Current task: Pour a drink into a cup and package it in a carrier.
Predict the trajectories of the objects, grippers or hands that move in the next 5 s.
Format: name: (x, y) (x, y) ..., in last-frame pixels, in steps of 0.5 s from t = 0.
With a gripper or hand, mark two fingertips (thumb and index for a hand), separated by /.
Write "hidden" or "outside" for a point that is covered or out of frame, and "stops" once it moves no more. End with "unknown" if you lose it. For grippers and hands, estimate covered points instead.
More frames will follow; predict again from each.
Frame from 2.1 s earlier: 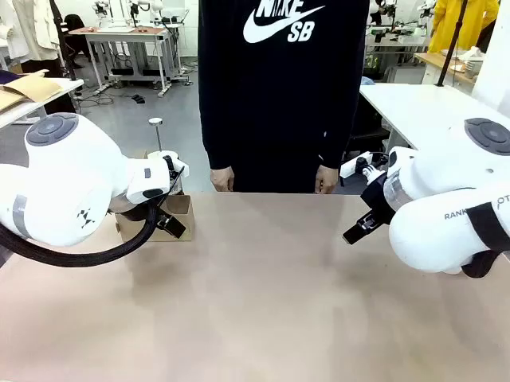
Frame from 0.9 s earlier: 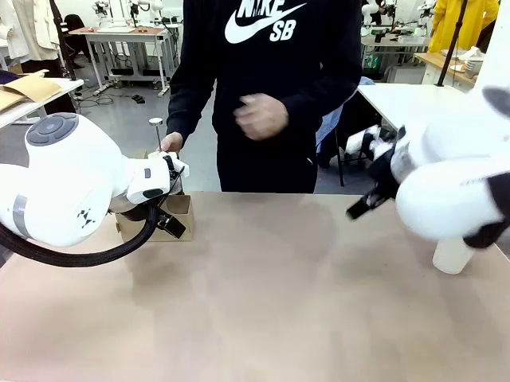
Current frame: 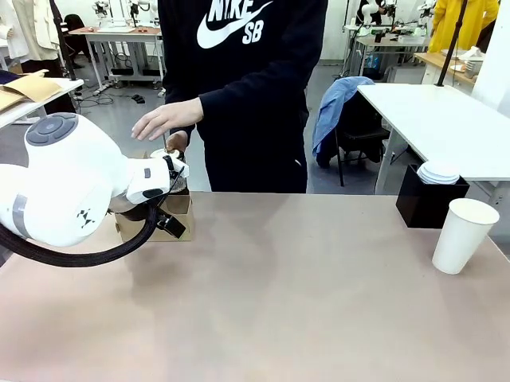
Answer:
glass French press: (171, 174) (171, 174) (171, 174) (171, 174) (171, 174) (171, 174) (175, 168) (179, 144) (177, 109) (174, 109) (198, 112)
white paper cup: (462, 236) (462, 236) (462, 236) (462, 236) (461, 237) (459, 237) (458, 237) (459, 236) (454, 223) (406, 174) (342, 171)
hand on the left: (167, 147)/(172, 154) (168, 147)/(172, 154) (168, 147)/(173, 154) (168, 147)/(173, 155) (169, 147)/(173, 155) (169, 147)/(174, 155) (173, 143)/(178, 152) (176, 119)/(181, 130) (175, 81)/(178, 92) (171, 81)/(174, 92) (193, 81)/(193, 93)
hand on the right: (150, 139)/(131, 135) (154, 147)/(136, 144) (158, 151)/(140, 148) (158, 149)/(143, 150) (156, 144)/(144, 152) (153, 140)/(146, 154) (162, 136)/(153, 146) (172, 114)/(160, 116) (171, 74)/(159, 74) (165, 72)/(153, 72) (196, 75)/(184, 75)
robot's right gripper: outside outside outside (506, 213)/outside (484, 220)/(491, 243) (469, 220)/(475, 241) (447, 224)/(454, 245) (444, 225)/(450, 242) (451, 213)/(452, 228) (406, 165)/(393, 172) (336, 163)/(322, 171)

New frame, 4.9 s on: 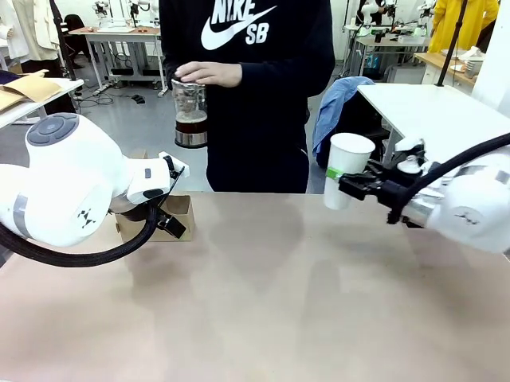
glass French press: (190, 112) (228, 113) (255, 115) (284, 121) (298, 124) (301, 123) (304, 120) (307, 117) (305, 124) (268, 135) (199, 156)
white paper cup: (346, 171) (328, 172) stops
hand on the left: (185, 82)/(186, 93) (223, 80)/(217, 93) (246, 81)/(241, 99) (282, 90)/(274, 102) (306, 93)/(297, 103) (315, 91)/(308, 102) (322, 88)/(316, 99) (329, 88)/(323, 97) (318, 87)/(305, 102) (260, 101)/(254, 116) (197, 124)/(194, 136)
hand on the right: (186, 75)/(175, 75) (233, 77)/(221, 76) (253, 74)/(260, 79) (284, 81)/(298, 88) (304, 86)/(324, 100) (313, 87)/(335, 107) (320, 86)/(340, 110) (327, 89)/(344, 112) (314, 80)/(336, 99) (266, 95)/(270, 96) (204, 120)/(192, 121)
robot's right gripper: (344, 161)/(329, 169) (325, 163)/(311, 171) stops

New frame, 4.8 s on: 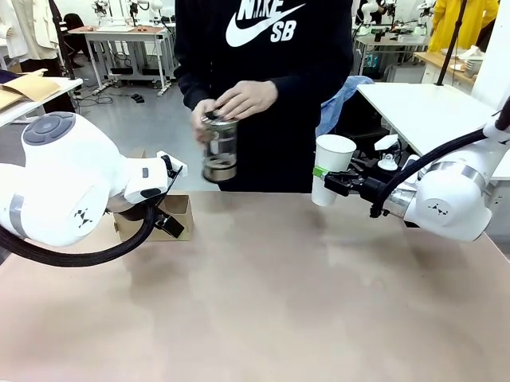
glass French press: (219, 146) (168, 169) (166, 171) stops
white plastic lid: hidden hidden hidden hidden hidden hidden hidden (416, 122) (335, 142) (338, 146) (338, 148)
hand on the left: (214, 111)/(209, 125) (170, 142)/(172, 152) (168, 146)/(171, 156) (176, 162)/(179, 169) (200, 187)/(197, 193) (211, 190)/(206, 197) (251, 184)/(248, 193) (303, 162)/(304, 184) (317, 157)/(317, 212) stops
hand on the right: (226, 107)/(214, 107) (173, 140)/(160, 143) (196, 139)/(189, 146) (245, 153)/(244, 161) (330, 170)/(338, 177) (372, 156)/(386, 162) (421, 145)/(436, 155) (402, 114)/(428, 131) (324, 131)/(326, 146) (318, 139)/(331, 153) (318, 143)/(335, 157)

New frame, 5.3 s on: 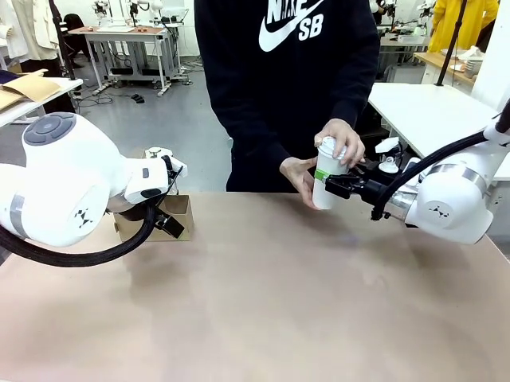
glass French press: (164, 173) (164, 173) (164, 173) (164, 173) (163, 172) (207, 160) (282, 140) (352, 118) (381, 97) (383, 79) (396, 72)
white paper cup: (331, 175) (331, 174) (331, 173) (331, 173) (331, 172) (342, 135) (358, 75) (360, 64) stops
white plastic lid: (337, 148) (337, 147) (337, 146) (337, 146) (337, 145) (348, 100) (367, 26) (368, 13) stops
hand on the left: (318, 160)/(320, 210) (318, 159)/(322, 211) (280, 158)/(289, 170) (193, 163)/(193, 172) (162, 147)/(170, 156) (202, 135)/(207, 145) (271, 117)/(269, 130) (337, 97)/(336, 109) outside outside outside
hand on the right: (316, 144)/(335, 158) (309, 139)/(330, 157) (326, 133)/(339, 149) (313, 165)/(317, 176) (315, 168)/(319, 177) outside outside outside outside outside outside
robot's left gripper: (181, 237)/(155, 219) (181, 237)/(155, 219) (181, 237)/(155, 219) (181, 237)/(155, 219) (181, 237)/(155, 219) (181, 236)/(155, 219) (181, 236)/(155, 219) (181, 236)/(155, 219) (181, 236)/(155, 219) (180, 235)/(154, 217) (148, 201)/(115, 187)
robot's right gripper: (330, 164)/(316, 172) (330, 164)/(316, 172) (329, 163)/(315, 171) (329, 163)/(315, 171) (329, 163)/(315, 171) (341, 129)/(328, 139) (355, 54)/(347, 61) (346, 59)/(338, 63) (348, 54)/(341, 59) stops

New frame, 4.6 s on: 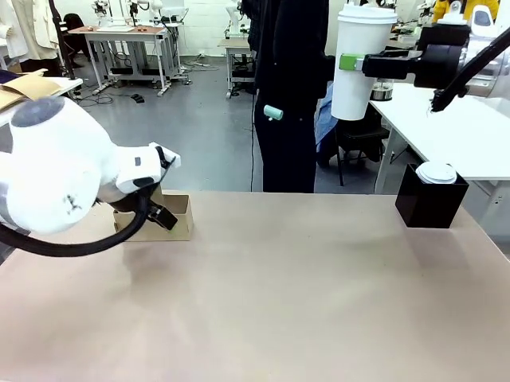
glass French press: (383, 75) (399, 71) (428, 80) (448, 89) (454, 92) stops
brown cardboard cup carrier: (153, 212) (153, 212) (153, 212) (153, 212) (153, 212) (153, 212) (153, 212) (150, 208) (162, 212) (199, 235) (237, 258)
white lidded paper cup: hidden (130, 201) (130, 201) (130, 201) (130, 201) (130, 201) (130, 201) (127, 197) (137, 200) (174, 223) (210, 245)
hand on the left: outside outside (424, 71)/(426, 81) (432, 72)/(433, 83) (438, 75)/(438, 85) (436, 78)/(436, 88) (417, 98)/(414, 108) (379, 132)/(374, 139) (359, 143)/(358, 147) (356, 141)/(356, 145) (352, 140)/(354, 144)
robot's left gripper: (177, 231)/(150, 214) (143, 188)/(109, 177) (151, 146)/(114, 142) (169, 157)/(132, 156) (157, 167)/(144, 167) (150, 163)/(149, 163) (149, 169)/(148, 169) (149, 169)/(148, 169) (140, 146)/(139, 146) (202, 160)/(201, 160) (254, 205)/(253, 205)

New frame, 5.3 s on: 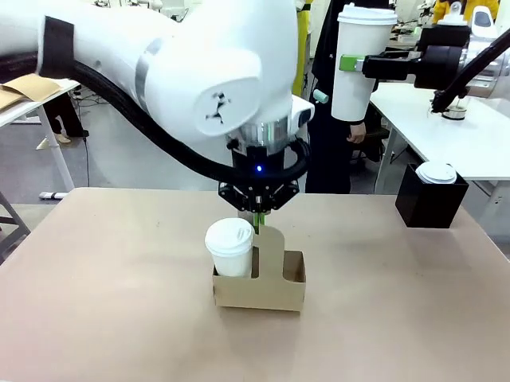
white paper cup: (359, 65) (359, 65) (359, 65) (339, 91) (309, 150) (310, 162) (308, 173) (301, 197) (295, 220) (291, 240) (289, 253)
white plastic lid: (367, 14) (367, 14) (367, 14) (344, 42) (312, 108) (313, 123) (312, 135) (305, 160) (299, 184) (294, 206) (292, 225)
hand on the left: (350, 138)/(353, 143) (351, 136)/(354, 141) (332, 134)/(336, 139) (308, 138)/(303, 143) (241, 138)/(240, 145) (244, 141)/(243, 148) (241, 151)/(240, 162) (230, 165)/(228, 175) (219, 179)/(216, 187) (218, 188)/(214, 195) (231, 188)/(227, 196)
hand on the right: outside outside outside (354, 126)/(354, 132) outside outside outside outside outside (316, 185)/(320, 190) (322, 185)/(327, 191)
robot's left gripper: (263, 220)/(262, 220) (267, 230)/(266, 230) (273, 226)/(259, 226) (262, 201)/(232, 201) (185, 174)/(149, 168) (157, 187)/(131, 174) (141, 197)/(118, 180) (112, 204)/(101, 179) stops
robot's right gripper: (348, 55)/(341, 60) (348, 55)/(341, 60) (348, 55)/(341, 60) (329, 76)/(326, 83) (291, 135)/(303, 151) (290, 150)/(304, 166) (288, 158)/(303, 176) (276, 194)/(297, 215) (269, 213)/(291, 233) (267, 227)/(289, 247) (268, 245)/(291, 265)

